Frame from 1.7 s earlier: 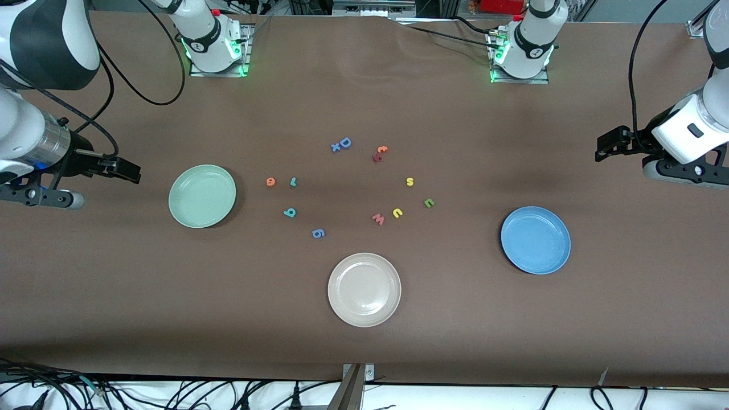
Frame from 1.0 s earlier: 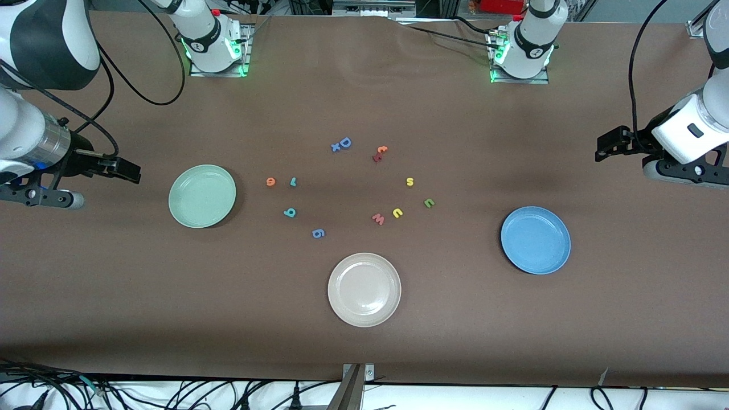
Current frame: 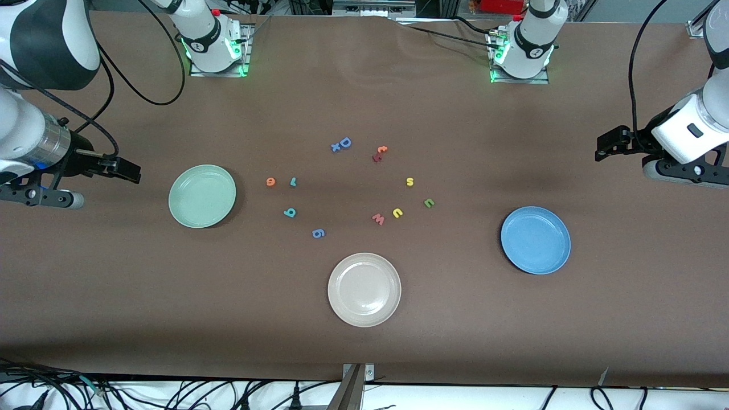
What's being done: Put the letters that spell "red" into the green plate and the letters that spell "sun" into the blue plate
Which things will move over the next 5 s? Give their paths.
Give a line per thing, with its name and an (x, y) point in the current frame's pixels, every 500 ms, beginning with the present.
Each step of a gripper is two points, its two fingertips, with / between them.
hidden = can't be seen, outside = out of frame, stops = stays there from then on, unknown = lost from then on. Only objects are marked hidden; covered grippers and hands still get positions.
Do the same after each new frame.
robot's left gripper: (597, 157)/(641, 163) (597, 156)/(641, 163) (597, 156)/(641, 163) (597, 156)/(641, 163) (597, 156)/(641, 163) (598, 156)/(641, 163) (598, 156)/(641, 163) (598, 156)/(641, 163) (597, 156)/(641, 162) (572, 160)/(614, 168) (513, 197)/(549, 203)
robot's right gripper: (94, 173)/(137, 179) (95, 173)/(137, 179) (125, 173)/(165, 181) (188, 186)/(224, 197) (223, 189)/(254, 197) (243, 178)/(271, 184) (253, 180)/(279, 186) (261, 181)/(278, 185) (266, 183)/(274, 184) (257, 178)/(265, 180) (203, 183)/(212, 185)

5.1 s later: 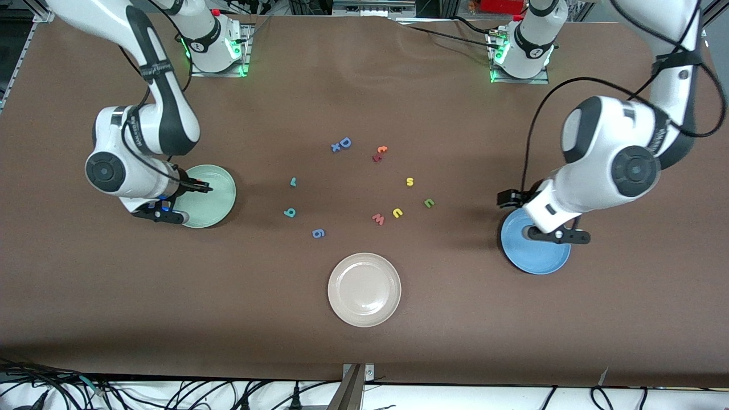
robot's left gripper: (502, 203)/(538, 207) (457, 208)/(491, 205) (434, 213)/(462, 202) (428, 212)/(453, 200) (423, 210)/(447, 198) (420, 207)/(443, 196) (419, 205)/(441, 195) (421, 205)/(443, 195) (422, 205)/(442, 195) (420, 204)/(440, 194) (417, 201)/(435, 191)
robot's right gripper: (194, 185)/(203, 186) (192, 193)/(201, 195) (181, 194)/(207, 198) (211, 184)/(241, 193) (259, 176)/(286, 186) (275, 171)/(300, 179) (281, 173)/(302, 179) (280, 177)/(302, 181) (280, 180)/(301, 183) (284, 181)/(299, 183) (290, 183)/(295, 183)

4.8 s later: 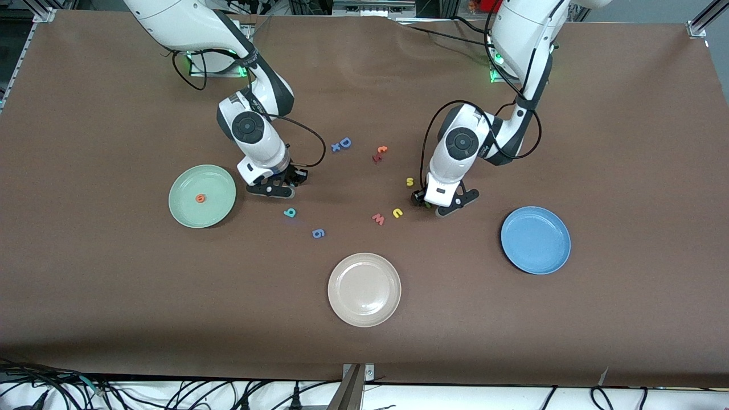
robot's left gripper: (418, 203)/(437, 192) (418, 201)/(435, 192) (419, 201)/(434, 193) (419, 202)/(435, 193) (420, 202)/(435, 194) (422, 203)/(433, 197) (423, 203)/(432, 198) (424, 202)/(431, 198) (424, 202)/(431, 199) (449, 214)/(457, 211) (505, 231)/(514, 231)
robot's right gripper: (289, 183)/(296, 183) (289, 183)/(294, 183) (251, 185)/(257, 186) (194, 192)/(200, 193) (207, 188)/(213, 188) (194, 193)/(217, 193) (216, 198)/(247, 203) (257, 206)/(284, 215) (270, 206)/(296, 216) (277, 209)/(299, 218) (282, 211)/(296, 218)

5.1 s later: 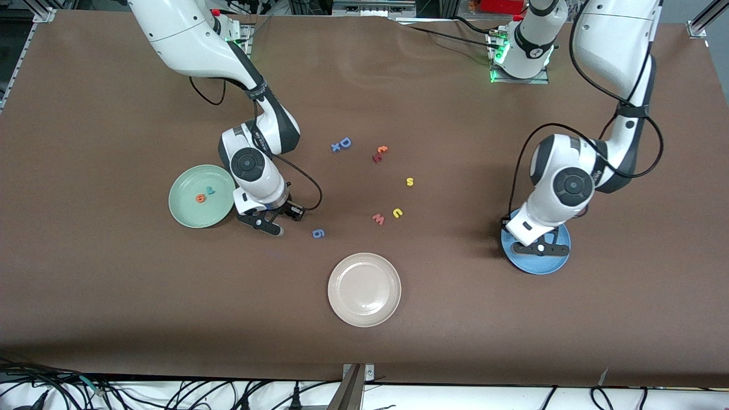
robot's left gripper: (514, 232)/(524, 233) (525, 232)/(546, 236) (475, 223)/(506, 219) (424, 195)/(454, 192) (396, 177)/(426, 179) (386, 176)/(415, 182) (393, 182)/(421, 188) (394, 181)/(422, 187) (397, 182)/(425, 187) (397, 181)/(421, 185) (404, 184)/(414, 185)
robot's right gripper: (282, 212)/(296, 218) (285, 213)/(295, 217) (280, 210)/(290, 214) (223, 203)/(235, 206) (171, 192)/(183, 193) (179, 192)/(191, 192) (159, 196)/(189, 197) (113, 189)/(151, 190) (76, 180)/(118, 183) (66, 174)/(109, 177) (67, 168)/(109, 170)

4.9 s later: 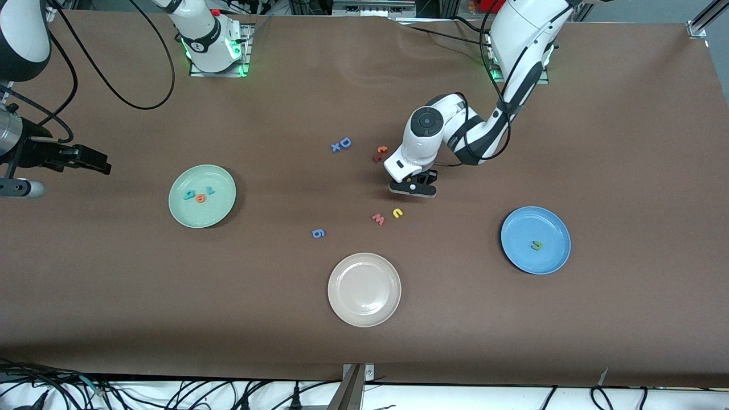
robot's left gripper: (402, 183)/(416, 185) (406, 184)/(412, 185) (406, 185)/(412, 186) (433, 199)/(440, 201) (475, 210)/(482, 211) (518, 226)/(525, 228) (520, 236)/(533, 241) (494, 236)/(525, 237) (432, 219)/(461, 209) (397, 217)/(421, 200) (393, 220)/(416, 203)

